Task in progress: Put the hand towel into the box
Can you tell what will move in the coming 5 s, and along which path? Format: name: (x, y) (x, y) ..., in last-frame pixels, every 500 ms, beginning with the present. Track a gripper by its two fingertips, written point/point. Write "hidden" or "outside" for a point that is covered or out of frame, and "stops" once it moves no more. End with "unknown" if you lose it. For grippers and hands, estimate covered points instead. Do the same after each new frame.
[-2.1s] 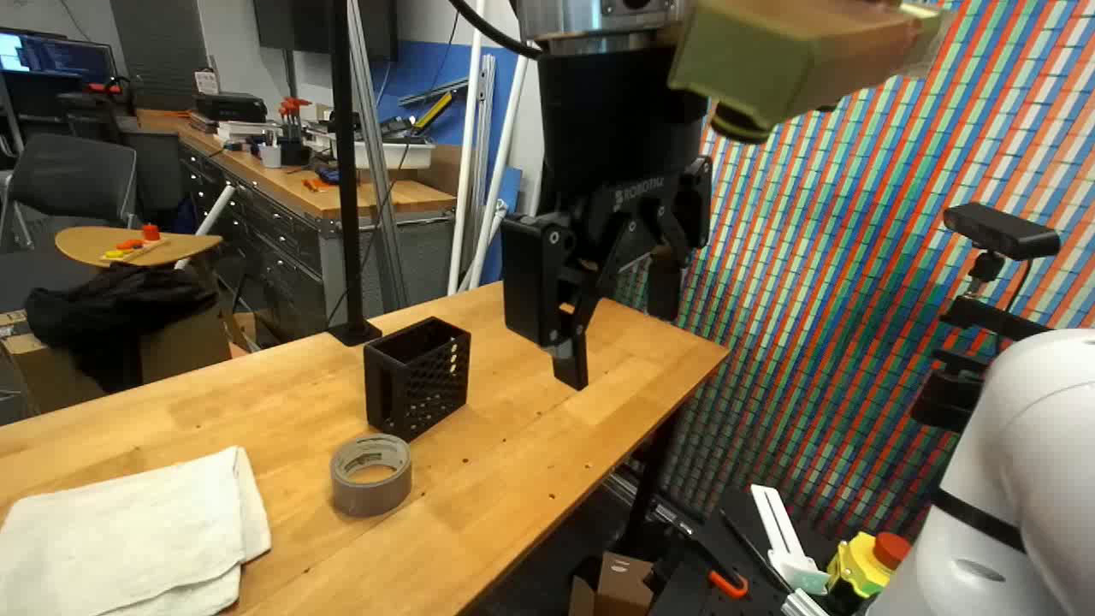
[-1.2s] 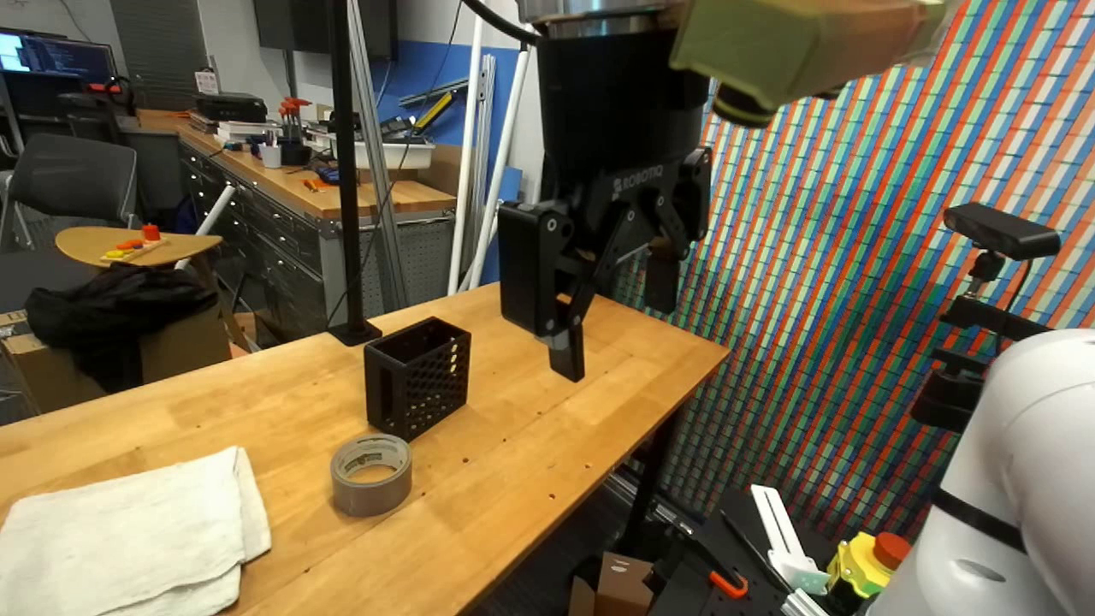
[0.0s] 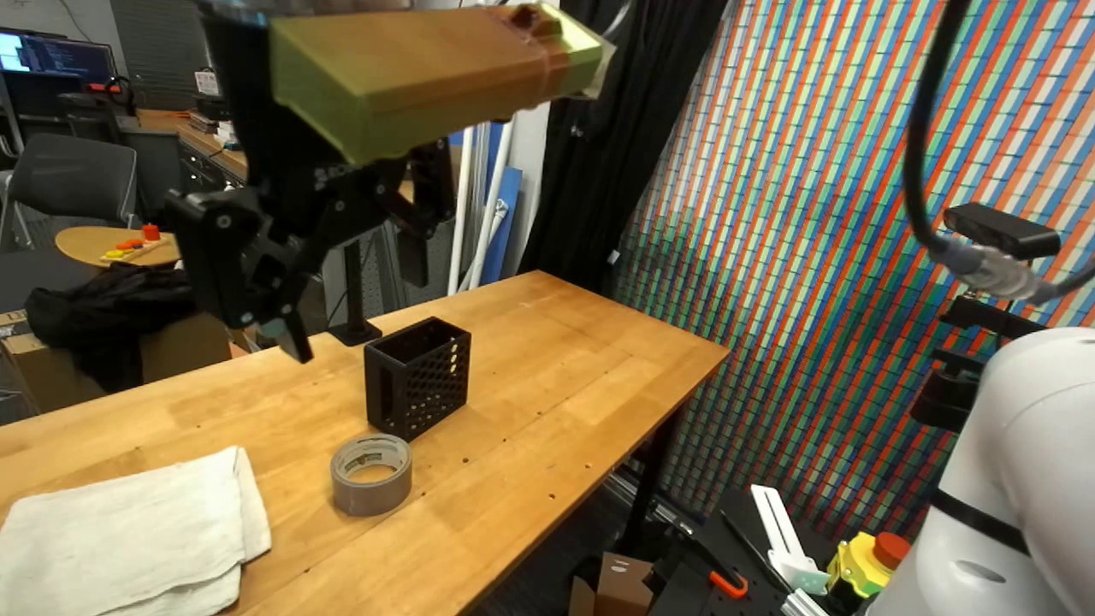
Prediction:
gripper: (413, 276)/(307, 342) (298, 304)/(186, 383) (216, 324)/(108, 406) (181, 336)/(79, 415) (148, 369)/(54, 449) (159, 416)/(81, 497) (164, 435)/(100, 510) (177, 471)/(119, 544) (173, 496)/(115, 567) (139, 528)/(112, 559) (138, 504)/(126, 517)

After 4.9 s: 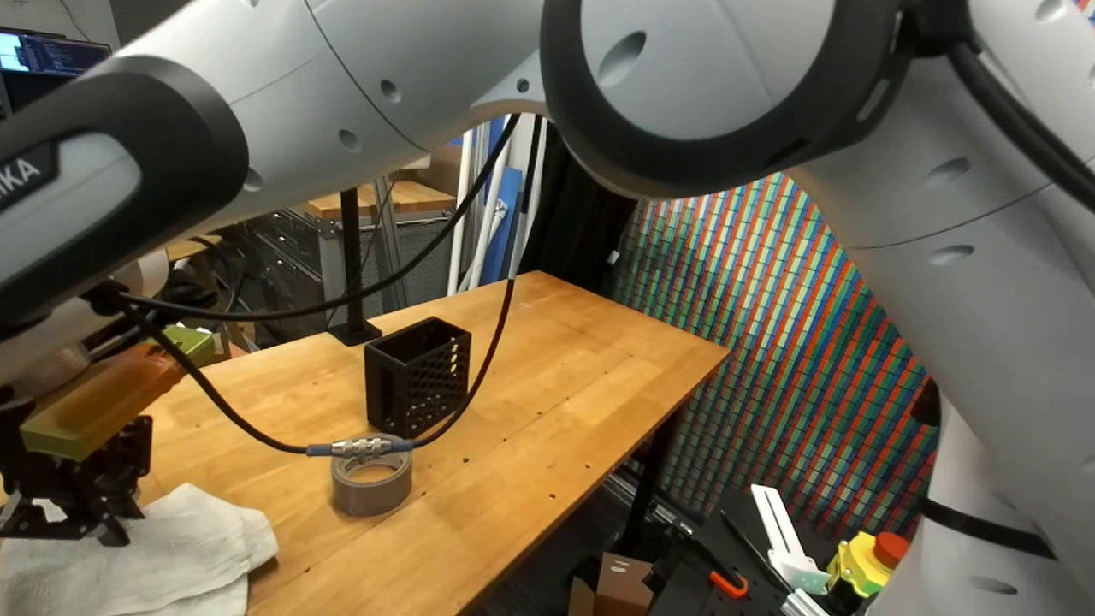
white hand towel: (137, 565) (160, 473) (260, 362) (346, 293) (396, 278) (413, 291) (410, 318) (413, 330) (422, 341) (428, 359) (433, 373)
black perforated box: (417, 378) (417, 378) (417, 378) (417, 378) (417, 378) (417, 378) (417, 378) (417, 379) (420, 382) (427, 387) (436, 391)
gripper: (134, 522)/(121, 536) (157, 431)/(144, 443) (254, 311)/(243, 320) (380, 232)/(374, 237) (424, 230)/(419, 234) (420, 260)/(415, 264) (415, 296)/(410, 301) (421, 328)/(416, 333) (429, 346)/(424, 350) (437, 396)/(433, 401) (442, 406)/(438, 410)

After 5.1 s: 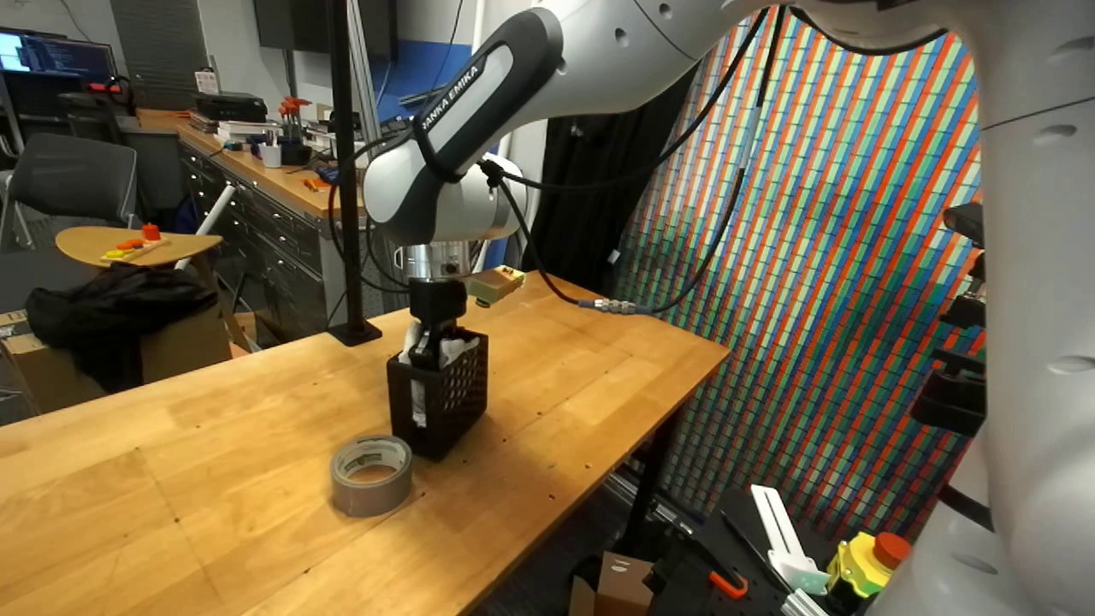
white hand towel: (435, 376) (433, 318) (435, 310) (419, 390) (419, 390) (419, 390) (419, 390) (419, 392) (421, 400) stops
black perforated box: (438, 392) (436, 333) (438, 325) (419, 394) (419, 394) (419, 394) (419, 394) (419, 394) (422, 394) stops
gripper: (445, 397)/(440, 401) (442, 338)/(437, 342) (443, 332)/(439, 336) (445, 324)/(426, 342) (443, 314)/(421, 336) (426, 310)/(418, 318) (422, 326)/(421, 326) (421, 359)/(421, 360) (429, 402)/(428, 402) (430, 419)/(429, 420) (434, 384)/(433, 385)

